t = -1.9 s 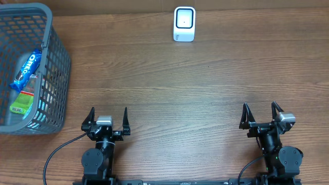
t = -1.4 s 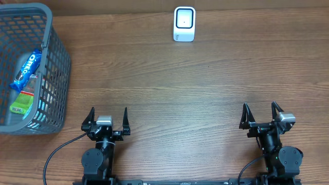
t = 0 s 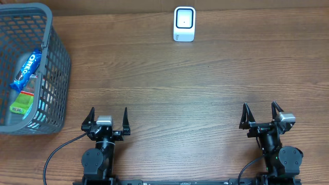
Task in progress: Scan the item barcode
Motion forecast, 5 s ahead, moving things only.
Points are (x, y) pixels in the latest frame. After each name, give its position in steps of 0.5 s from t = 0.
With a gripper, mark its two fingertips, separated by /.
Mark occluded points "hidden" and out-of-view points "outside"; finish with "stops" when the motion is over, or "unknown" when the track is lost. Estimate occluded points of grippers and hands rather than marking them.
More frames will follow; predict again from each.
robot's left gripper: (96, 108)/(124, 108) (96, 108)/(124, 108) (96, 108)/(124, 108) (100, 105)/(128, 108) (105, 104)/(132, 109) (91, 99)/(124, 106) (81, 60)/(118, 71) (89, 19)/(122, 29) (8, 49)/(40, 32) outside/(21, 59) (21, 87)/(44, 72)
robot's right gripper: (245, 104)/(271, 102) (245, 104)/(271, 102) (245, 104)/(272, 102) (246, 103)/(273, 101) (244, 104)/(272, 99) (254, 99)/(286, 92) (247, 75)/(277, 67) (235, 62)/(260, 59) (231, 64)/(253, 61) stops

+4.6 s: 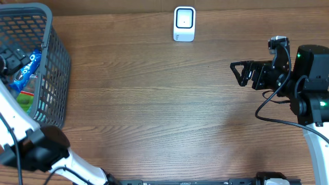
grey plastic basket: (29, 68) (29, 68) (32, 69) (34, 69) (41, 71) stops
beige pouch: hidden hidden hidden hidden hidden hidden (33, 71) (53, 65) (111, 71) (151, 77) (154, 95)
green snack bag: (26, 97) (27, 97) (30, 97) (34, 97) (44, 93) stops
blue Oreo pack: (26, 70) (28, 70) (31, 70) (34, 70) (43, 71) stops
light teal packet: (35, 113) (36, 113) (39, 113) (42, 113) (48, 111) stops
robot's left gripper: (1, 82)/(27, 63) (27, 88)/(49, 73) (38, 86)/(56, 73) (45, 89)/(64, 77) (71, 93)/(77, 90) (61, 79)/(61, 79) (27, 46)/(27, 46) (35, 26)/(35, 26) (116, 37)/(116, 37) (167, 59)/(167, 59) (146, 64)/(166, 56)
robot's right gripper: (231, 66)/(253, 64) (231, 66)/(253, 64) (230, 65)/(252, 64) (230, 64)/(252, 62) (231, 59)/(253, 59) (231, 58)/(253, 58) (231, 56)/(253, 56) (232, 50)/(254, 49) (255, 44)/(277, 47) (265, 43)/(286, 50) (263, 46)/(285, 53)

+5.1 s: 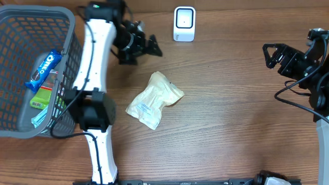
blue Oreo pack: (44, 71) (44, 71) (44, 71) (44, 71) (44, 70) (44, 69) (47, 66) (49, 65) (49, 65) (49, 65) (46, 65)
robot's left gripper: (139, 62)/(160, 54) (80, 23)/(109, 16) (4, 52)/(33, 38) (34, 76)/(57, 70) (39, 82)/(62, 76) (50, 79)/(70, 70) (46, 76)/(63, 64) (17, 44)/(43, 33) outside (70, 25)/(95, 26) (104, 37)/(124, 40)
robot's right gripper: (263, 47)/(285, 53) (263, 47)/(284, 54) (262, 50)/(283, 58) (262, 50)/(283, 58) (262, 50)/(283, 58) (262, 50)/(283, 58) (262, 50)/(283, 58) (262, 51)/(283, 58) (261, 52)/(282, 60) stops

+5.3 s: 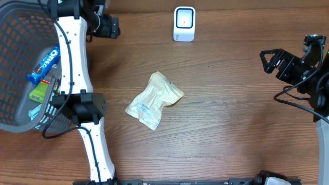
grey plastic basket: (41, 65) (35, 61) stops
green snack bag: (45, 86) (39, 84) (39, 84) (39, 84) (40, 84) stops
blue Oreo pack: (45, 65) (33, 64) (33, 64) (33, 64) (35, 64) (38, 64) stops
robot's left gripper: (94, 32)/(116, 32) (77, 32)/(98, 28) (2, 34)/(38, 21) outside/(18, 58) (41, 80)/(60, 64) (24, 76)/(50, 59) (23, 89)/(50, 70) outside/(21, 57) (30, 101)/(46, 81) (41, 108)/(57, 90) (50, 104)/(54, 100)
robot's right gripper: (260, 54)/(281, 62) (260, 54)/(281, 62) (260, 54)/(281, 62) (245, 58)/(265, 66) (241, 59)/(261, 66) (242, 58)/(262, 64) (241, 57)/(261, 63) (241, 57)/(261, 64) (241, 60)/(260, 67) stops

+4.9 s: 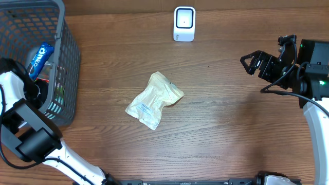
light teal packet: (48, 106) (50, 106) (50, 102) (50, 99) (50, 99) (51, 99) (54, 101) (58, 104) stops
robot's left gripper: (45, 107)/(55, 97) (55, 102)/(55, 102) (37, 84)/(37, 84) (32, 80)/(32, 80) (21, 76)/(37, 66) (40, 83)/(60, 76) (51, 86)/(53, 86) (46, 81)/(46, 81) (10, 53)/(23, 48) (41, 80)/(63, 73) (56, 84)/(58, 84)

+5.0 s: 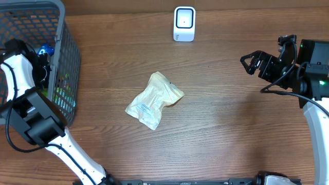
grey plastic basket: (35, 62) (35, 62) (35, 62) (35, 62) (35, 62) (35, 62) (35, 62) (35, 61) (33, 56) stops
green snack bag: (45, 89) (40, 74) (32, 39) (61, 46) (99, 63) (137, 81) stops
blue Oreo pack: (38, 65) (38, 65) (38, 65) (38, 65) (38, 65) (38, 65) (38, 65) (37, 64) (35, 59) stops
light teal packet: (58, 104) (58, 104) (58, 104) (58, 104) (58, 104) (58, 104) (58, 104) (58, 103) (56, 97) stops
robot's left gripper: (57, 84)/(58, 84) (37, 64)/(37, 64) (11, 30)/(11, 30) (95, 27)/(95, 27) (137, 74)/(138, 74) (117, 48)/(142, 49) (17, 22)/(53, 14) (14, 57)/(37, 50) (34, 65)/(56, 58) (41, 67)/(55, 64) (25, 51)/(44, 49)

